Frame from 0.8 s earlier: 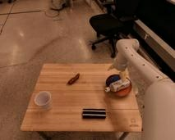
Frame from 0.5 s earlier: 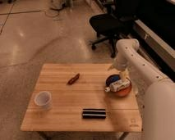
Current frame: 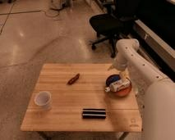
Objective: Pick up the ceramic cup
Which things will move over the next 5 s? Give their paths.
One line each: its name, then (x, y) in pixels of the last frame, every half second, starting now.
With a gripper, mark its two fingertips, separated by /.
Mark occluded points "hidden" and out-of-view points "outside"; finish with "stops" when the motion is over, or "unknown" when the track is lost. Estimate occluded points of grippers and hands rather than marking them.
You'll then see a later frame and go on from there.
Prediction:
robot's right gripper: (119, 82)/(105, 72) (119, 82)/(105, 72) (119, 82)/(105, 72) (119, 82)/(105, 72) (115, 82)/(100, 72) (102, 95)/(85, 88) (86, 105)/(66, 102) (71, 106)/(50, 104) (62, 104)/(40, 103) (60, 101)/(39, 99) (62, 101)/(42, 98)

